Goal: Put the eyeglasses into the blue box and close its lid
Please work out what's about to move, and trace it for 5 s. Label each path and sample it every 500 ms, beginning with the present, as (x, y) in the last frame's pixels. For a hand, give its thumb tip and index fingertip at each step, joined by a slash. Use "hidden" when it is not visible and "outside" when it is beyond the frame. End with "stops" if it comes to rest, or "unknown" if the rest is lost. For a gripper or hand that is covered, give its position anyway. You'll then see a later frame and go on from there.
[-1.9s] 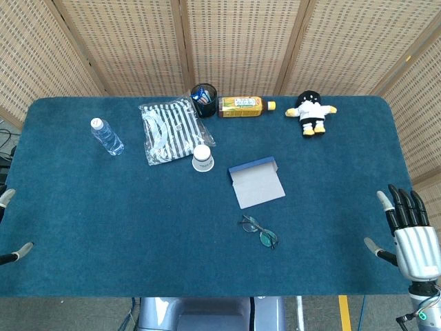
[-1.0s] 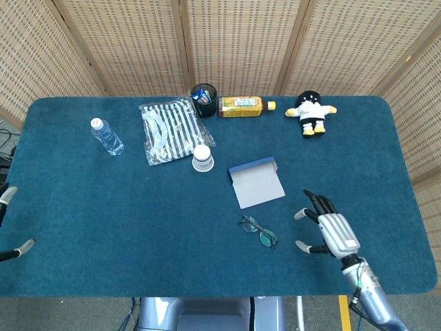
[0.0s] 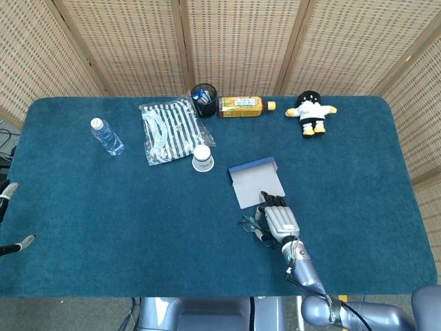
thin-framed eyeglasses: (259, 232) (259, 232) (260, 232) (259, 228) (256, 219) (256, 198) (262, 179) (259, 178) (260, 173) stops
right robot hand: (256, 231)/(256, 219) (260, 234)/(261, 225) (263, 232)/(265, 227) (261, 229)/(262, 224) (258, 221)/(259, 215) (263, 204)/(262, 193) (270, 186)/(267, 174) (267, 185)/(263, 173) (264, 182)/(257, 168) (257, 181)/(240, 143) (251, 169)/(240, 143)

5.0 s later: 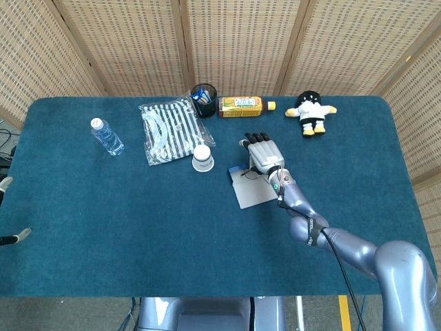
thin-framed eyeglasses: (260, 173) (261, 174) (280, 193) (305, 208) (305, 208) (305, 208) (305, 208) (304, 207) (302, 206) (300, 203) (300, 203)
blue box with lid: (256, 182) (258, 183) (276, 201) (297, 212) stops
left robot hand: (30, 229)/(12, 177) (33, 229)/(15, 178) (39, 232)/(25, 181) (43, 234)/(30, 182) stops
right robot hand: (251, 169)/(240, 143) (247, 177)/(240, 166) (274, 190)/(265, 180) (312, 204)/(301, 189) (315, 208)/(296, 161) (317, 217)/(301, 176) (320, 220)/(305, 183) (322, 224)/(306, 188) (320, 217)/(306, 178) (318, 209)/(302, 168) (312, 218)/(294, 174)

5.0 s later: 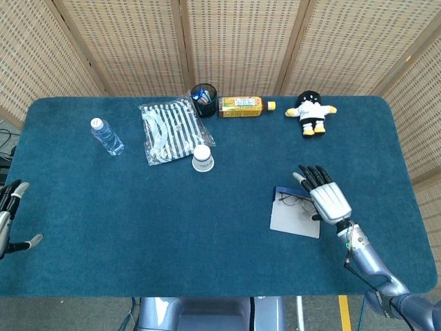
thin-framed eyeglasses: (300, 203) (300, 203) (300, 203) (300, 203) (300, 203) (300, 203) (300, 203) (300, 197) (300, 194) (300, 194) (298, 197)
blue box with lid: (297, 212) (297, 212) (297, 212) (297, 212) (297, 212) (297, 212) (297, 212) (299, 205) (300, 198) stops
right robot hand: (312, 218)/(294, 174) (293, 221)/(288, 197) (286, 230)/(283, 211) (284, 235)/(280, 216) (286, 235)/(281, 217) (286, 234)/(282, 217) (286, 234)/(282, 217) (289, 227)/(285, 212) (292, 215)/(289, 202) (293, 211)/(291, 199) (292, 211)/(291, 200)

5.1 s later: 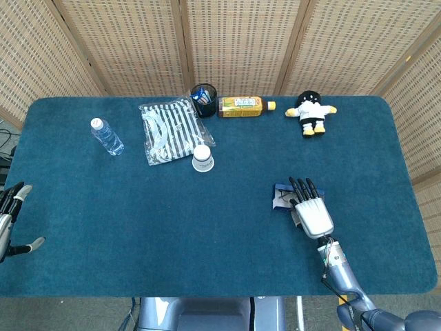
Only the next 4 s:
thin-framed eyeglasses: (298, 197) (296, 222) (298, 237) hidden hidden hidden hidden hidden hidden
blue box with lid: (298, 199) (295, 223) (297, 237) (297, 234) stops
right robot hand: (292, 212)/(291, 201) (297, 234)/(293, 223) (300, 245)/(293, 233) (296, 240)/(287, 226) (292, 235)/(279, 215) (295, 237)/(274, 206) (312, 252)/(282, 217) (303, 248)/(283, 221) (298, 247)/(280, 222)

